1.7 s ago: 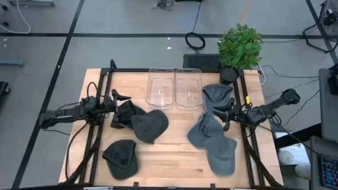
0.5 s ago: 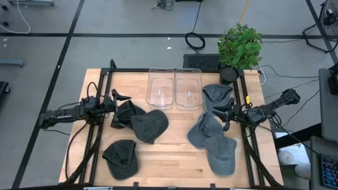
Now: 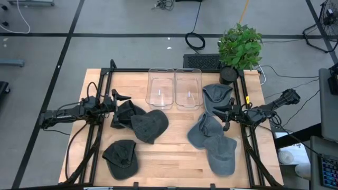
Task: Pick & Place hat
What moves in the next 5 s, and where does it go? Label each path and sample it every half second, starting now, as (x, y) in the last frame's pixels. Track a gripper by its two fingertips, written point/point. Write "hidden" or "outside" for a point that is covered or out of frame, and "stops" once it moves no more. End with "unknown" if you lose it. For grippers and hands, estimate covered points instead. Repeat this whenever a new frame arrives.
robot's right gripper: (212, 113)/(212, 110) (211, 115)/(212, 111) (211, 120)/(212, 109) (215, 109)/(218, 97) (219, 103)/(222, 88) (223, 106)/(225, 90) (226, 127)/(225, 112) (235, 155)/(235, 141) (235, 172)/(236, 157) (237, 182)/(238, 166) (235, 187)/(236, 173)

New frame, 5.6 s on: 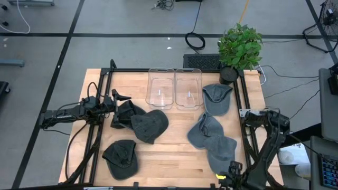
gray-blue baseball cap: (220, 155) (220, 155) (221, 155) (221, 155) (220, 154) (218, 154) (215, 158) (217, 154) (215, 149) (213, 145) (199, 119)
gray-blue baseball cap: (205, 131) (205, 131) (205, 131) (205, 131) (205, 132) (204, 132) (200, 140) (200, 143) stops
robot's right gripper: (228, 189)/(230, 175) (227, 182)/(229, 171) (227, 179)/(228, 169) (225, 174)/(227, 164) (224, 170)/(225, 165) (223, 169)/(223, 169) (224, 171)/(224, 171) (230, 157)/(230, 157) (233, 147)/(233, 147) (236, 132)/(236, 132) (224, 111)/(224, 111)

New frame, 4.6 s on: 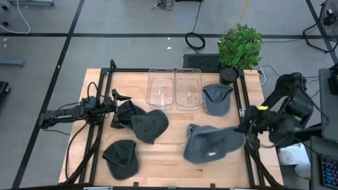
gray-blue baseball cap: (213, 144) (196, 113) (180, 92) (175, 78) (175, 67) (177, 60) (177, 59) (176, 58) (175, 53) stops
robot's left gripper: (132, 99)/(133, 109) (132, 99)/(133, 109) (132, 99)/(133, 109) (132, 99)/(133, 109) (131, 97)/(130, 107) (128, 95)/(125, 102) (125, 93)/(121, 98) (131, 86)/(127, 90) (145, 75)/(140, 76) (159, 70)/(157, 69) (171, 71)/(169, 69)
robot's right gripper: (234, 129)/(234, 129) (222, 107)/(222, 107) (208, 94)/(208, 94) (199, 90)/(199, 90) (192, 81)/(192, 81) (190, 74)/(190, 74) (187, 75)/(187, 75) (188, 73)/(188, 73) (189, 69)/(189, 69) stops

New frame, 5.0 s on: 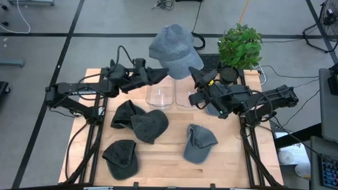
gray-blue baseball cap: (175, 51) (174, 51) (174, 52) (171, 51) (168, 59) (164, 72) (155, 81) (143, 104) (140, 117) (143, 120) (143, 118)
robot's left gripper: (171, 71)/(169, 69) (173, 70)/(170, 68) (171, 66)/(170, 65) (168, 65)/(168, 65) (163, 74)/(163, 74) (158, 88)/(158, 88) (151, 96)/(151, 96) (137, 118)/(137, 118) (129, 129)/(129, 129) (137, 130)/(137, 130) (135, 128)/(135, 128)
robot's right gripper: (190, 68)/(190, 68) (190, 67)/(190, 67) (190, 68)/(190, 68) (190, 69)/(190, 68) (191, 82)/(193, 80) (193, 94)/(198, 88) (182, 123)/(183, 116) (177, 120)/(178, 113) (169, 115)/(169, 109) (167, 123)/(166, 116) (175, 120)/(173, 112)

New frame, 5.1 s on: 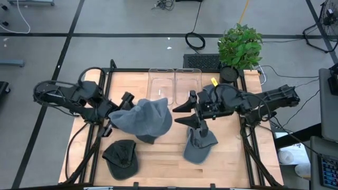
gray-blue baseball cap: (143, 117) (148, 115) (154, 112) (167, 95) (165, 106) (164, 107) (162, 109) (161, 111) (162, 113) (162, 112) (161, 109)
robot's left gripper: (136, 128)/(136, 128) (143, 127)/(143, 127) (145, 119)/(145, 120) (138, 101)/(132, 112) (130, 84)/(127, 97) (134, 87)/(131, 99) (144, 98)/(140, 109) (149, 102)/(143, 113) (152, 103)/(148, 113) (151, 106)/(150, 107) (151, 100)/(151, 101)
robot's right gripper: (174, 119)/(173, 111) (174, 120)/(171, 112) (173, 116)/(173, 116) (183, 106)/(183, 106) (185, 114)/(185, 114) (181, 119)/(181, 119) (179, 118)/(179, 118) (178, 119)/(178, 119) (178, 118)/(178, 118) (177, 118)/(177, 118) (178, 118)/(177, 114)

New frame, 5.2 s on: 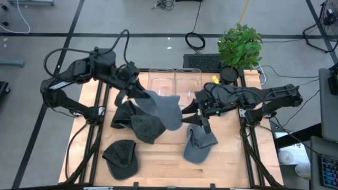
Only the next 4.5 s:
gray-blue baseball cap: (160, 108) (155, 80) (164, 81) (162, 74) (159, 69) (161, 70) (162, 73) (162, 76) stops
robot's left gripper: (150, 96)/(150, 96) (150, 74)/(150, 75) (160, 70)/(160, 71) (159, 61)/(159, 61) (157, 60)/(157, 60) (160, 61)/(160, 61) (162, 68)/(162, 69) (162, 70)/(162, 70) (163, 64)/(165, 67) (163, 63)/(166, 68)
robot's right gripper: (181, 121)/(180, 114) (194, 126)/(191, 116) (210, 111)/(206, 99) (215, 109)/(211, 98) (209, 111)/(206, 100) (206, 112)/(203, 101) stops

